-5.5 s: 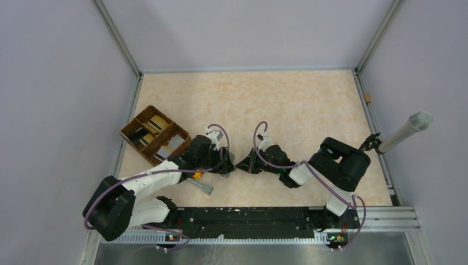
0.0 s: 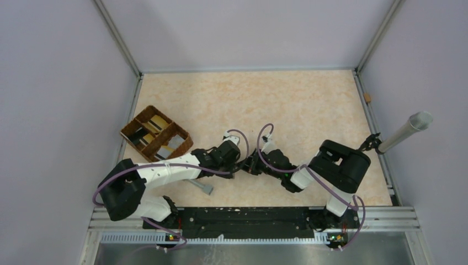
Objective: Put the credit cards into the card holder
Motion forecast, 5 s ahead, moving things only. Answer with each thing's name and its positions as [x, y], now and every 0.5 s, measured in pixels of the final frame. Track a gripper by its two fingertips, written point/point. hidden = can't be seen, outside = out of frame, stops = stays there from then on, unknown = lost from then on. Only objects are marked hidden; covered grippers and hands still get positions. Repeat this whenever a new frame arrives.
grey card holder: [230, 167] [230, 167] [230, 168] [230, 165] [231, 163] [232, 161] [231, 162] [232, 164] [239, 152] [246, 135] [248, 139]
robot's left gripper: [230, 173]/[232, 174] [230, 174]/[232, 174] [230, 173]/[232, 174] [232, 176]/[234, 176] [234, 185]/[236, 185] [230, 170]/[232, 170] [229, 170]/[231, 171] [232, 171]/[234, 172] [232, 169]/[235, 170] [245, 146]/[246, 147] [246, 152]/[246, 153]
robot's right gripper: [236, 164]/[236, 164] [235, 165]/[235, 165] [234, 165]/[234, 165] [236, 166]/[236, 166] [241, 169]/[241, 169] [242, 151]/[250, 150] [252, 163]/[260, 163] [251, 166]/[258, 167] [257, 162]/[268, 163] [265, 149]/[266, 145] [263, 146]/[260, 144]

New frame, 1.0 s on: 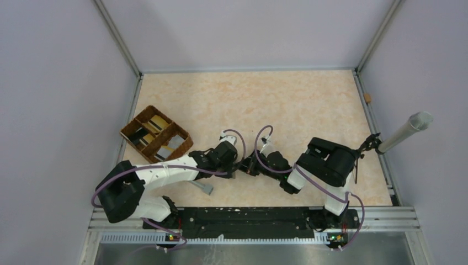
grey card holder: [230, 168] [230, 165] [231, 163] [232, 161] [231, 162] [232, 164] [239, 153] [246, 136] [248, 139] stops
robot's left gripper: [230, 173]/[232, 174] [232, 175]/[234, 176] [234, 185]/[235, 185] [231, 170]/[233, 170] [229, 169]/[232, 170] [232, 171]/[234, 172] [232, 171]/[234, 172] [245, 146]/[246, 147] [246, 152]/[246, 153] stops
robot's right gripper: [234, 165]/[234, 165] [236, 166]/[236, 166] [240, 169]/[240, 169] [241, 151]/[250, 150] [252, 162]/[260, 162] [251, 166]/[258, 167] [256, 164]/[267, 165] [265, 149]/[267, 145] [262, 146]/[260, 144] [261, 147]/[258, 143] [256, 148]/[254, 145]

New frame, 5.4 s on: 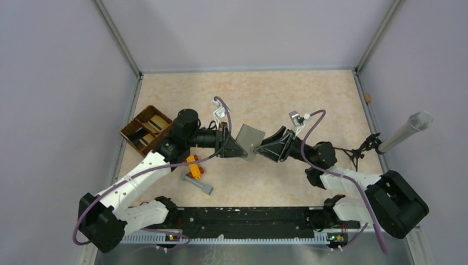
grey card holder: [249, 142] [248, 140] [246, 138] [246, 138] [245, 138] [245, 138] [246, 138] [246, 140] [246, 142] [244, 145] [238, 151]
robot's left gripper: [247, 153]/[247, 154] [245, 150]/[246, 151] [245, 149]/[245, 150] [245, 149]/[245, 150] [244, 149]/[245, 150] [244, 148]/[245, 149] [244, 149]/[245, 150] [244, 149]/[245, 150] [245, 153]/[245, 153] [245, 152]/[246, 152] [235, 164]/[237, 164]
robot's right gripper: [255, 149]/[253, 145] [255, 149]/[254, 145] [253, 144]/[253, 142] [251, 141]/[251, 139] [249, 141]/[250, 139] [248, 141]/[249, 138] [244, 140]/[245, 137] [244, 139]/[245, 137] [242, 137]/[243, 135] [242, 137]/[244, 133] [252, 143]/[261, 144]

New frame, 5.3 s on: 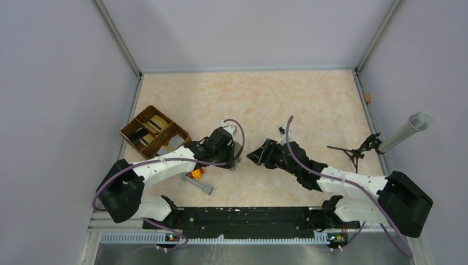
robot's right gripper: [248, 155]/[255, 157] [241, 164]/[247, 167] [234, 157]/[238, 158] [237, 159]/[239, 160] [238, 159]/[239, 159] [238, 158]/[239, 159] [238, 157]/[239, 157] [238, 158]/[238, 158] [235, 156]/[235, 156] [238, 157]/[238, 158] [241, 161]/[246, 162]

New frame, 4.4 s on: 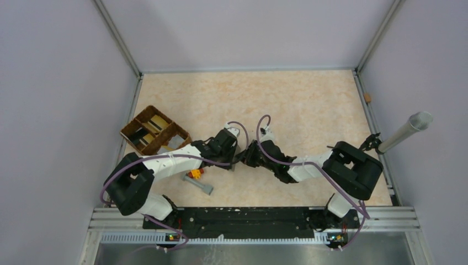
robot's right gripper: [236, 156]/[236, 156] [240, 162]/[245, 163] [240, 160]/[244, 161] [239, 159]/[239, 159] [236, 159]/[236, 159] stops

